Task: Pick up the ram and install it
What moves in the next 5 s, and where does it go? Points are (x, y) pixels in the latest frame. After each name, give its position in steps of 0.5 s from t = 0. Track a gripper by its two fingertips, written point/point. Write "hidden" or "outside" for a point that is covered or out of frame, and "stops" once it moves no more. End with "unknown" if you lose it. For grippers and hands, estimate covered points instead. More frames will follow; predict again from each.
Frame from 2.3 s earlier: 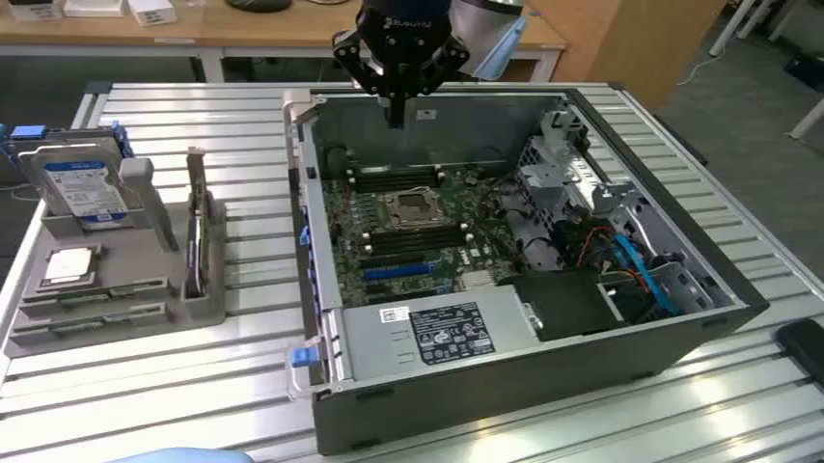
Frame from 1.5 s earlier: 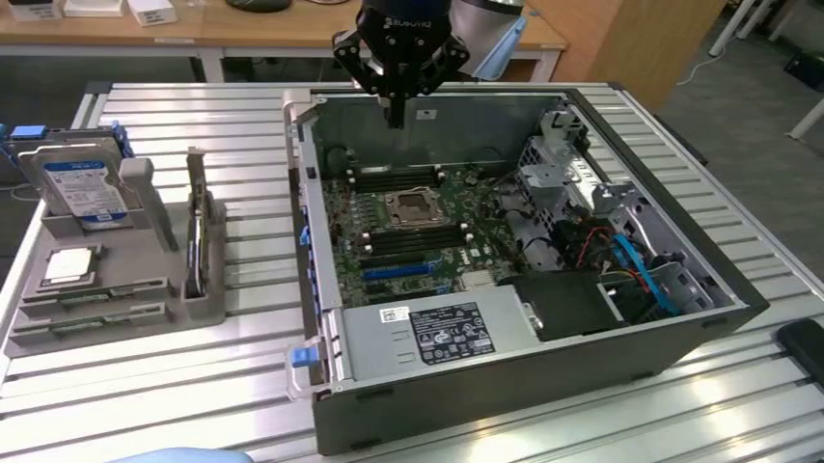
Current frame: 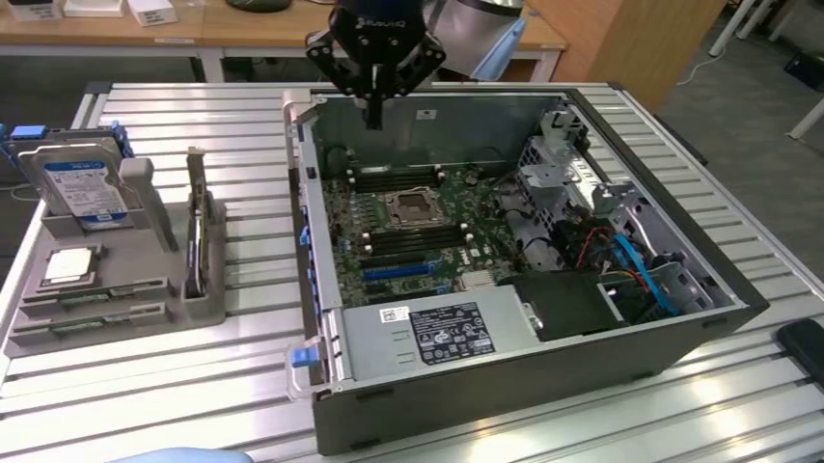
gripper: (369, 125)/(369, 125) (349, 126)/(349, 126) (328, 128)/(328, 128) (308, 129)/(307, 129) (285, 131)/(285, 131) (262, 132)/(262, 132) (238, 134)/(238, 134) (213, 136)/(213, 136) (188, 138)/(188, 138) (162, 140)/(162, 140) (135, 141)/(135, 141)

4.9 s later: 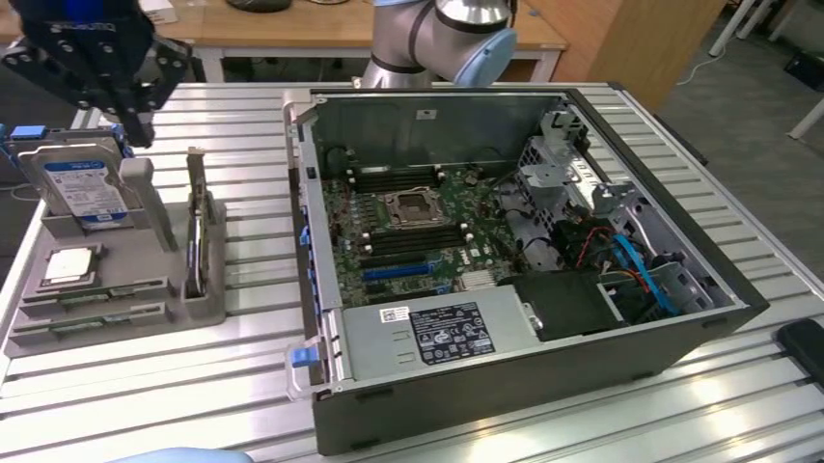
gripper: (140, 141)/(140, 141) (113, 143)/(113, 143) (86, 145)/(86, 145) (64, 146)/(64, 146) (48, 148)/(48, 148) (46, 148)/(45, 148) (46, 148)/(45, 148) (46, 148)/(45, 148) (48, 151)/(47, 151) (51, 157)/(51, 157) (55, 163)/(55, 163)

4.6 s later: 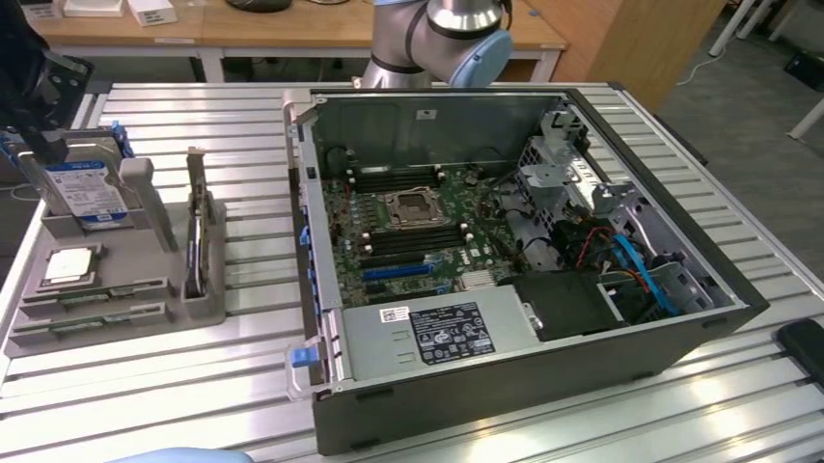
gripper: (52, 159)/(52, 159) (56, 165)/(56, 165) (59, 170)/(59, 171) (63, 176)/(63, 176) (66, 182)/(66, 182) (69, 187)/(69, 187) (72, 192)/(72, 192) stops

